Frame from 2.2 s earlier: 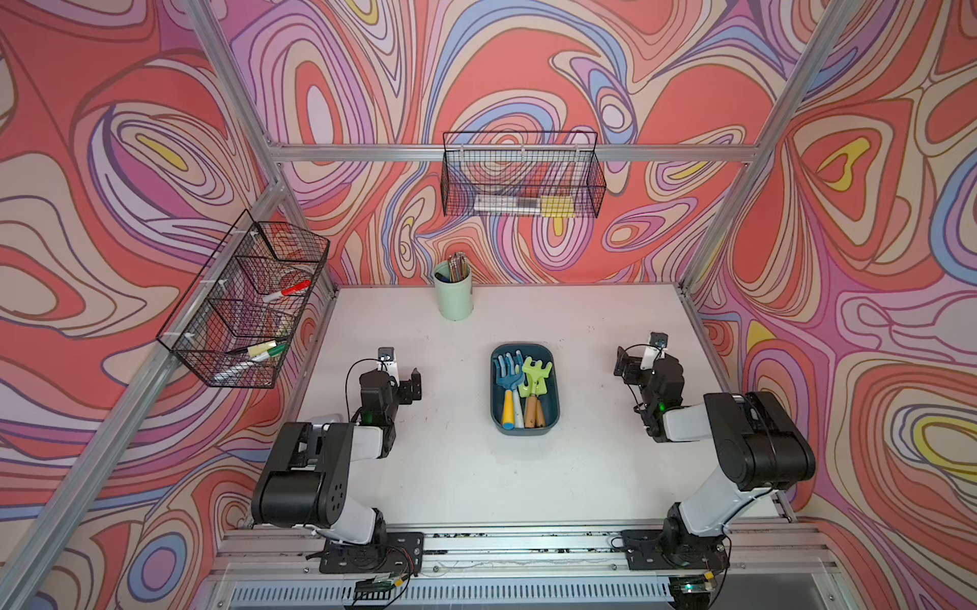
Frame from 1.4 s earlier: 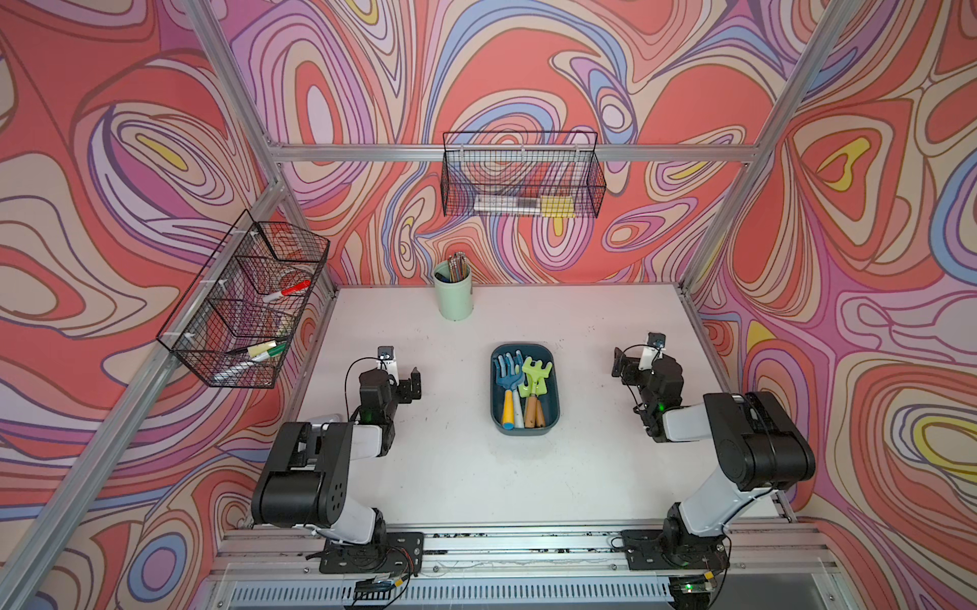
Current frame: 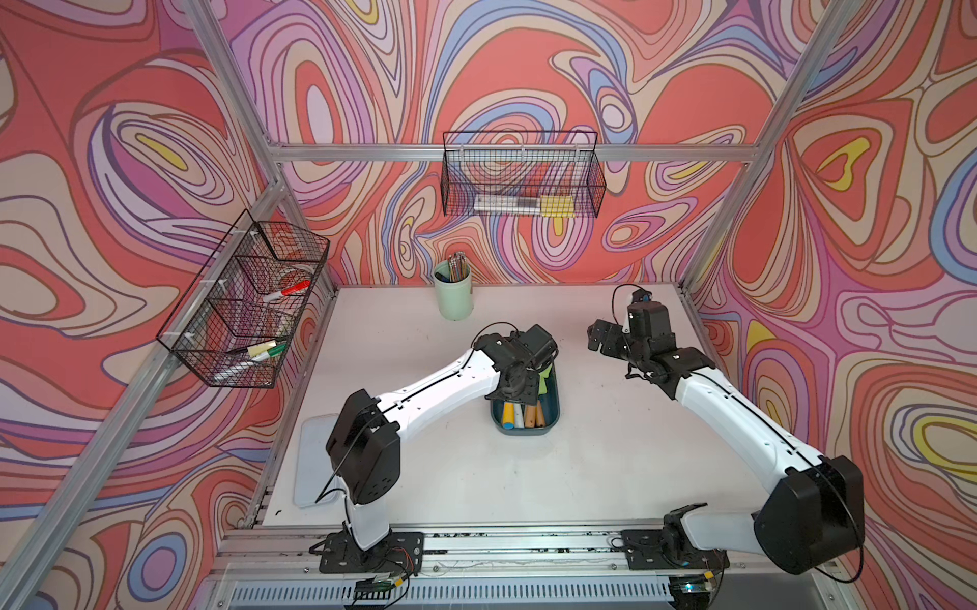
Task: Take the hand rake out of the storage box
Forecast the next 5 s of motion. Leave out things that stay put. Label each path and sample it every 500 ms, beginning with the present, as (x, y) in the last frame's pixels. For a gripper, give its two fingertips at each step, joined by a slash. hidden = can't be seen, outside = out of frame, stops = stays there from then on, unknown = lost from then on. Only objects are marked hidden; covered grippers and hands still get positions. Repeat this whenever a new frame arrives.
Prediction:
blue hand rake with yellow handle: (508, 389) (508, 389) (508, 389) (509, 388) (511, 379) (496, 363) (463, 375) (454, 387) stops
robot's left gripper: (501, 393)/(528, 396) (505, 394)/(526, 397) (499, 402)/(515, 403) (508, 402)/(516, 403) (508, 397)/(517, 398) (504, 368)/(513, 369) (452, 392)/(460, 392) (452, 401)/(460, 401) (454, 406)/(462, 406) (449, 403)/(468, 404) (487, 370)/(509, 372)
robot's right gripper: (590, 330)/(626, 340) (588, 339)/(624, 348) (591, 343)/(628, 352) (592, 345)/(629, 355) (593, 346)/(631, 355) (592, 348)/(629, 357) (590, 354)/(627, 363) stops

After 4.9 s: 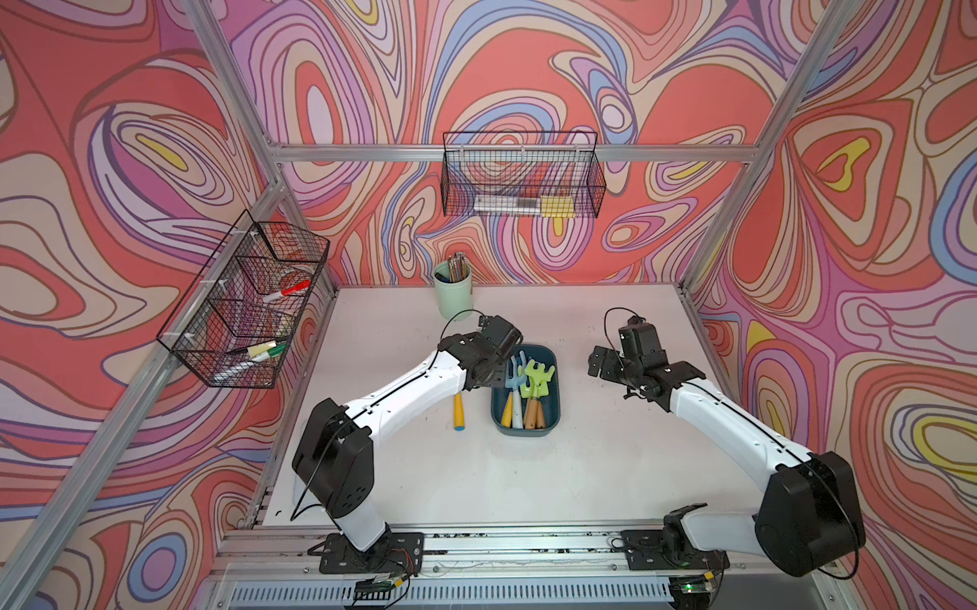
pale blue hand fork: (516, 389) (516, 389) (516, 389) (515, 388) (509, 378) (496, 364) (450, 368) (435, 378) (428, 384) stops
robot's left gripper: (474, 372)/(496, 374) (503, 393)/(521, 395) (512, 404)/(523, 405) (513, 399)/(521, 400) (510, 384)/(518, 385) (494, 370)/(502, 370) (446, 377)/(454, 377) (431, 388)/(439, 387) (423, 394)/(431, 394) (424, 404)/(432, 404) (426, 404)/(433, 404)

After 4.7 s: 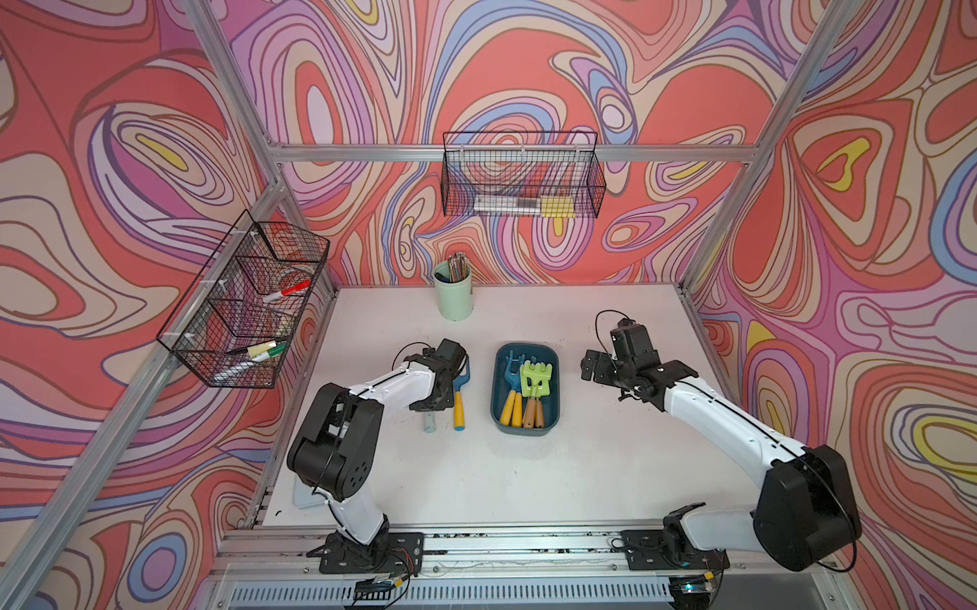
lime green rake with wooden handle: (534, 390) (534, 390) (534, 390) (534, 390) (534, 390) (534, 390) (534, 390) (534, 390) (534, 390) (533, 388) (518, 373)
robot's left gripper: (425, 403)/(433, 403) (426, 405)/(433, 405) (425, 406)/(432, 406) (422, 405)/(434, 405) (427, 383)/(444, 382) (494, 384)/(514, 387) (523, 397)/(542, 401) (525, 403)/(540, 408) (527, 404)/(536, 406) (527, 403)/(536, 405) (517, 378)/(526, 379)

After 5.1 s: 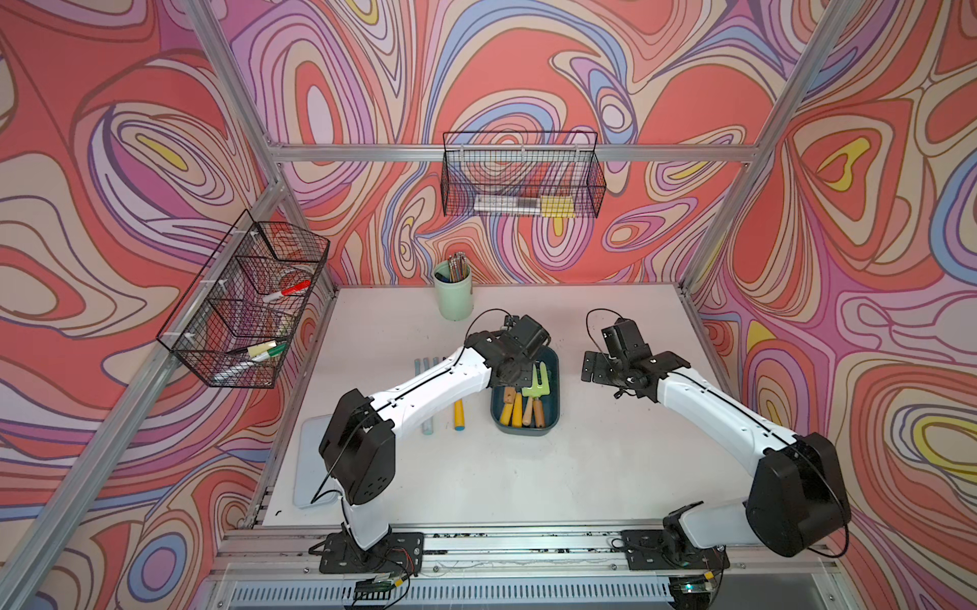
lime green rake with wooden handle: (514, 369) (463, 361) (429, 378) (415, 381) (405, 387) (400, 393) (399, 399) stops
robot's left gripper: (508, 373)/(517, 374) (456, 367)/(465, 366) (423, 387)/(432, 386) (409, 391)/(418, 390) (400, 398)/(409, 397) (394, 402)/(403, 401) (394, 407)/(403, 407) stops

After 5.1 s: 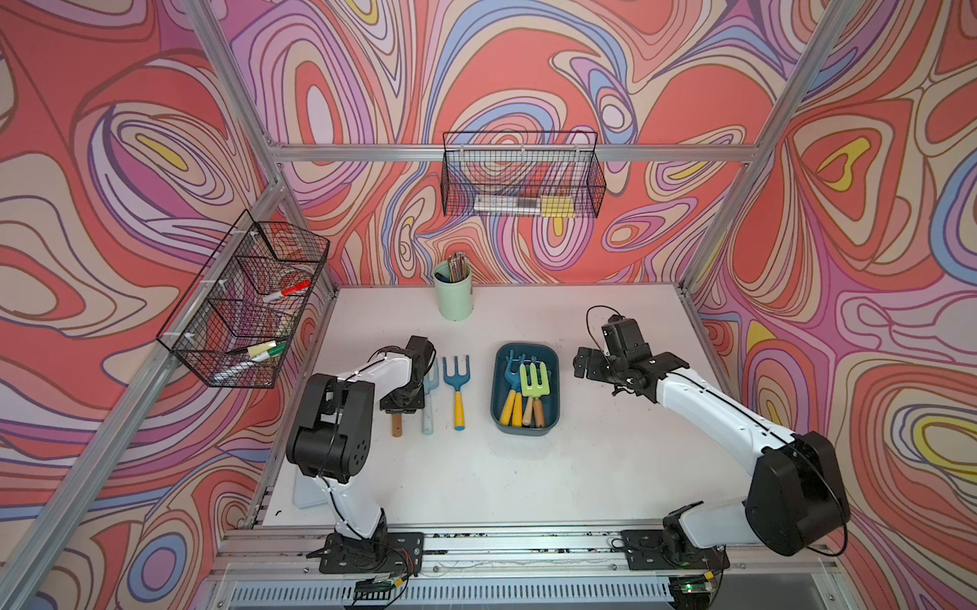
robot's left gripper: (393, 411)/(402, 411) (392, 411)/(402, 411) (387, 408)/(405, 407) (394, 378)/(416, 376) (410, 386)/(435, 385) stops
robot's right gripper: (576, 362)/(613, 369) (576, 362)/(613, 369) (575, 363)/(612, 370) (533, 369)/(567, 368) (510, 390)/(533, 389) (523, 397)/(540, 397) (531, 403)/(546, 403) (532, 406)/(542, 406) (534, 403)/(540, 403) (530, 398)/(541, 398) (533, 405)/(546, 406)

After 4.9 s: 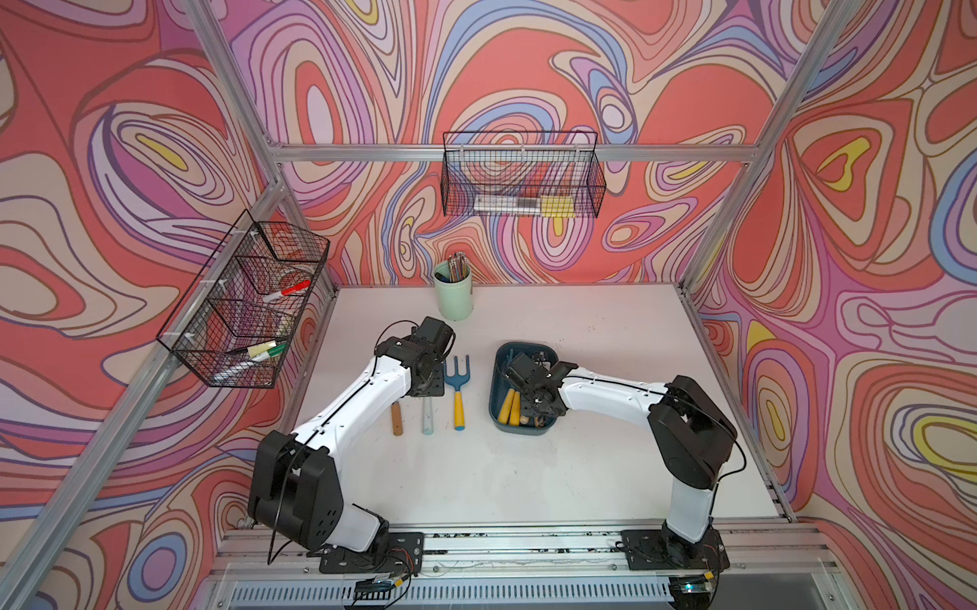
lime green fork with wooden handle: (534, 392) (534, 390) (534, 389) (535, 378) (568, 361) (583, 378) (581, 385) stops
robot's right gripper: (532, 405)/(546, 406) (532, 405)/(541, 405) (532, 402)/(541, 403) (533, 386)/(542, 387) (566, 364)/(575, 365) (587, 389)/(596, 390) (578, 394)/(587, 395) stops

